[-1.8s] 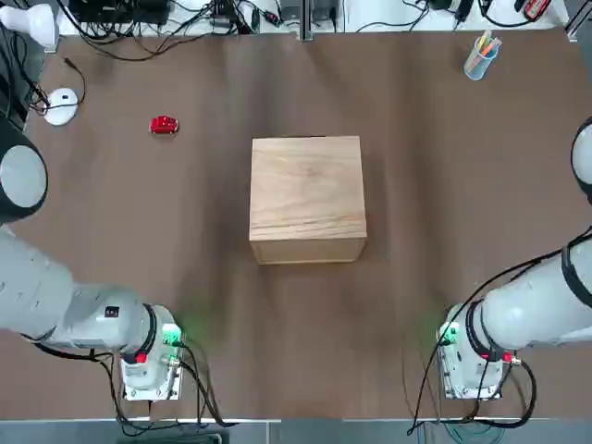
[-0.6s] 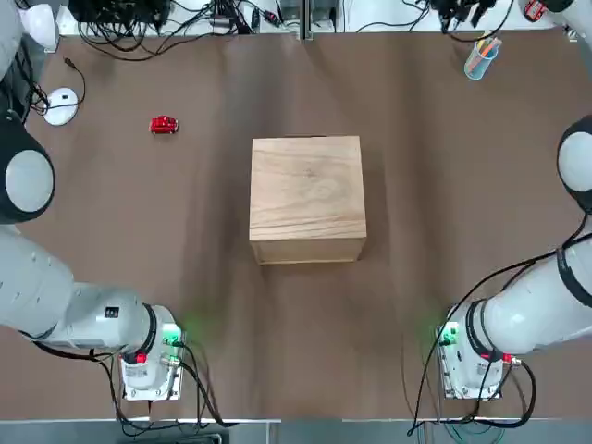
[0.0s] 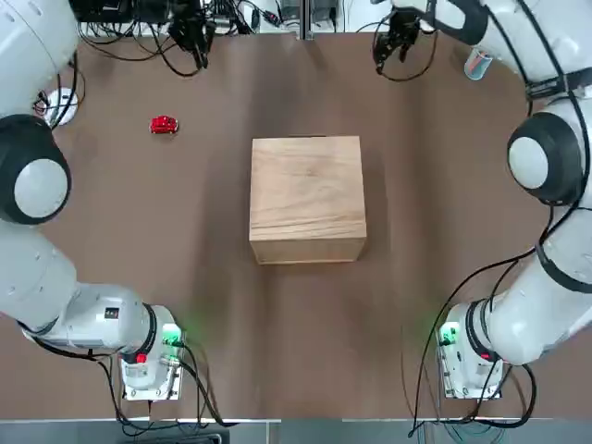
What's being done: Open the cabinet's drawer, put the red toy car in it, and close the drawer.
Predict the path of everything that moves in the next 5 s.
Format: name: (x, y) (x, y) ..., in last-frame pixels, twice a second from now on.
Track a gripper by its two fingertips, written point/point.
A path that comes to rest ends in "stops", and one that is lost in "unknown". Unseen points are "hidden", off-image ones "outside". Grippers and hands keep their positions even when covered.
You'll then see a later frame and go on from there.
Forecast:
left gripper: (200, 68)/(206, 67) (229, 93)/(233, 91) (246, 112)/(250, 111) (264, 131)/(267, 130) (266, 138)/(270, 137) stops
right gripper: (379, 73)/(401, 62) (350, 83)/(367, 74) (335, 99)/(346, 96) (320, 115)/(324, 117) (310, 129)/(314, 130) (311, 136)/(315, 137) (312, 137)/(316, 138) (312, 138)/(316, 139) (311, 137)/(315, 137) stops

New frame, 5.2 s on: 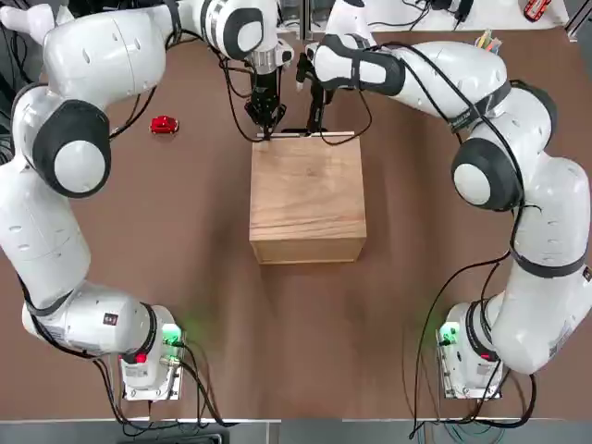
wooden drawer with black handle: (306, 175) (306, 167) (306, 164) (306, 161) (306, 157) (306, 147) stops
left gripper: (266, 142)/(270, 141) (266, 142)/(270, 141) (266, 142)/(270, 141) (266, 142)/(270, 141) (266, 142)/(270, 141) (266, 142)/(270, 141) (266, 142)/(270, 141) (262, 134)/(267, 133) (222, 104)/(238, 102) (164, 72)/(194, 67) (138, 88)/(164, 74)
right gripper: (310, 131)/(314, 132) (309, 125)/(314, 126) (309, 122)/(314, 123) (309, 118)/(314, 119) (308, 116)/(313, 117) (309, 86)/(313, 87) (312, 64)/(315, 67) (336, 35)/(340, 38) (384, 17)/(397, 24) (443, 8)/(468, 18) (474, 3)/(499, 8)

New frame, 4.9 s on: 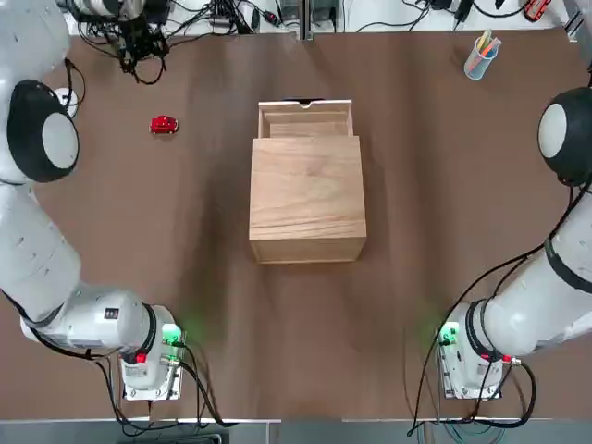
red toy car: (164, 125) (164, 125) (164, 125) (164, 125) (164, 125) (164, 125) (163, 115) (174, 95) (213, 71) (263, 76) (293, 94)
left gripper: (138, 83)/(166, 70) (140, 109)/(158, 88) (147, 123)/(162, 102) (152, 133)/(166, 111) (157, 140)/(168, 117) (157, 139)/(167, 119) (158, 125)/(166, 109) (169, 103)/(176, 88) (205, 81)/(211, 64) (253, 86)/(259, 68) (282, 103)/(288, 87)
right gripper: (474, 3)/(499, 8) outside outside (450, 25)/(481, 21) (435, 31)/(463, 32) (390, 51)/(418, 58) (376, 51)/(403, 62) (365, 46)/(390, 61) (358, 47)/(382, 60) (356, 58)/(375, 67) (351, 65)/(369, 74)

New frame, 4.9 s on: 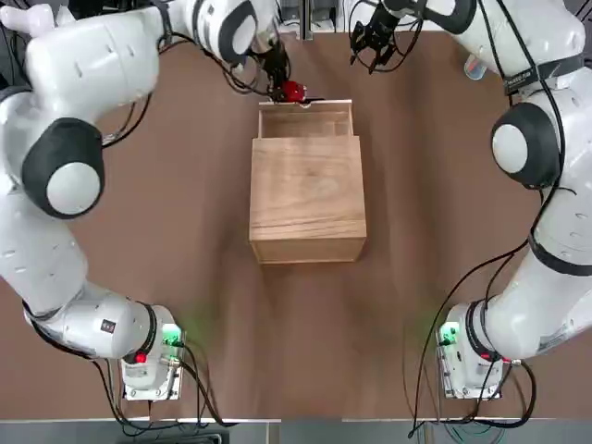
red toy car: (291, 92) (297, 105) (303, 119) (307, 129) (305, 131) (304, 133) (304, 133) (304, 133) (305, 134) hidden hidden
wooden drawer with black handle: (305, 142) (305, 142) (305, 142) (305, 142) (305, 142) (305, 142) (305, 142) (305, 142) (306, 144) (306, 149) (306, 159)
left gripper: (281, 101)/(287, 84) (287, 114)/(292, 98) (293, 126)/(298, 113) (297, 135)/(302, 120) (297, 136)/(302, 119) (295, 133)/(301, 111) (258, 100)/(268, 77) (207, 70)/(224, 47) (149, 45)/(175, 30) outside outside
right gripper: (352, 64)/(370, 74) (351, 69)/(364, 76) (351, 74)/(357, 78) (351, 77)/(353, 79) (351, 77)/(353, 79) (350, 79)/(352, 80) (337, 89)/(340, 91) (330, 97)/(334, 98) (330, 99)/(334, 100) (330, 105)/(334, 106) (330, 115)/(334, 116)

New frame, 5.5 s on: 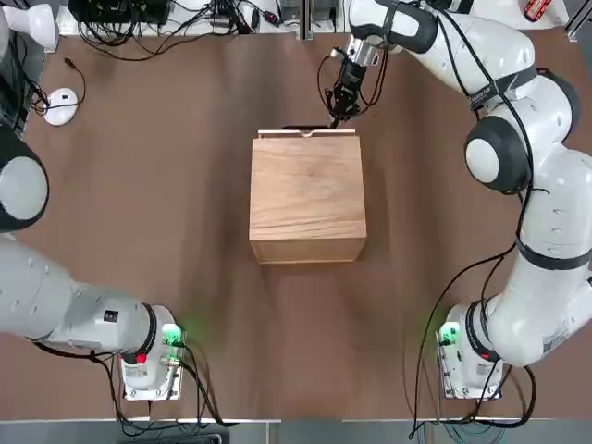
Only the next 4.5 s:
right gripper: (331, 127)/(335, 128) (336, 111)/(343, 114) (340, 96)/(350, 101) (358, 69)/(374, 78) (398, 29)/(425, 41) (427, 9)/(457, 22) outside outside outside outside

